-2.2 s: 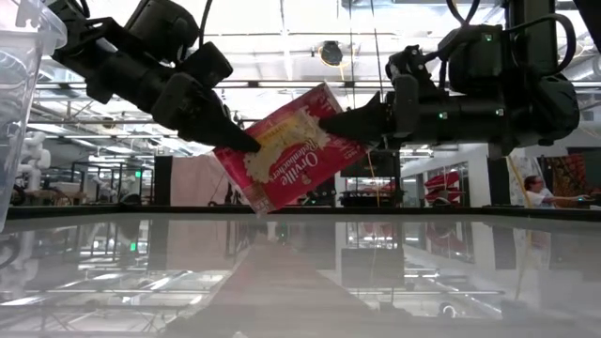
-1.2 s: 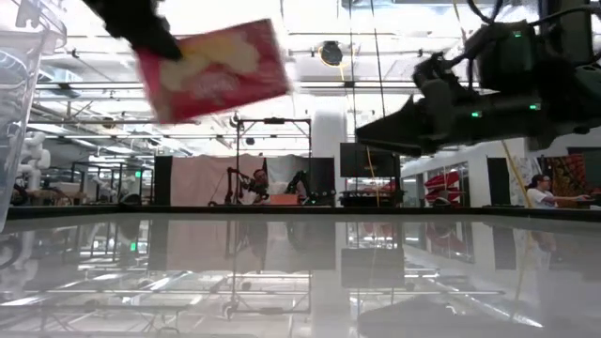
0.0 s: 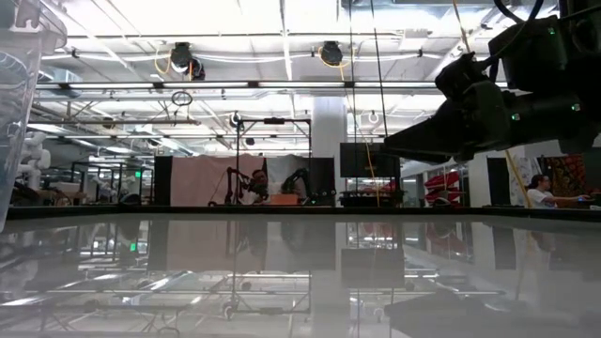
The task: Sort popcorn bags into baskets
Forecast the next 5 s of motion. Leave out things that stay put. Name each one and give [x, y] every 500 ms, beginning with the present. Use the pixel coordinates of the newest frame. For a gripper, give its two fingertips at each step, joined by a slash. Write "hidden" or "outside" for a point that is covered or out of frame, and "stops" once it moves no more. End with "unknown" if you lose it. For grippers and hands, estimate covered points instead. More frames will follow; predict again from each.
robot's left gripper: outside outside outside outside [159, 3]/[159, 3] [182, 54]/[182, 53] [171, 75]/[171, 75] [168, 75]/[167, 75] [169, 90]/[169, 89] [169, 88]/[169, 88] [166, 81]/[166, 81]
robot's right gripper: [383, 146]/[380, 151] [381, 142]/[379, 148] [381, 143]/[379, 148] [377, 126]/[375, 130] [382, 111]/[382, 111] [393, 112]/[393, 112] [409, 121]/[409, 121] [416, 116]/[416, 116] [421, 114]/[421, 114] [430, 106]/[430, 106] [453, 98]/[453, 98]

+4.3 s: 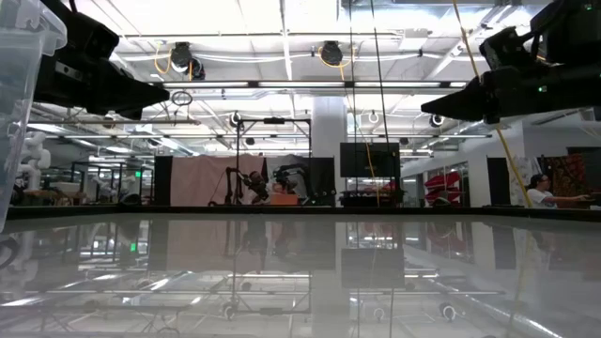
robot's left gripper: [169, 95]/[169, 95] [166, 82]/[166, 82] [166, 83]/[166, 83] [166, 84]/[166, 84] [166, 84]/[166, 84] [166, 84]/[166, 84] [166, 84]/[166, 84] [159, 76]/[159, 76] [153, 94]/[153, 94] [146, 82]/[146, 82] [146, 84]/[145, 83]
robot's right gripper: [425, 116]/[425, 116] [445, 101]/[445, 101] [459, 92]/[459, 92] [472, 87]/[472, 87] [474, 88]/[474, 88] [474, 89]/[474, 89] [471, 94]/[471, 94] stops

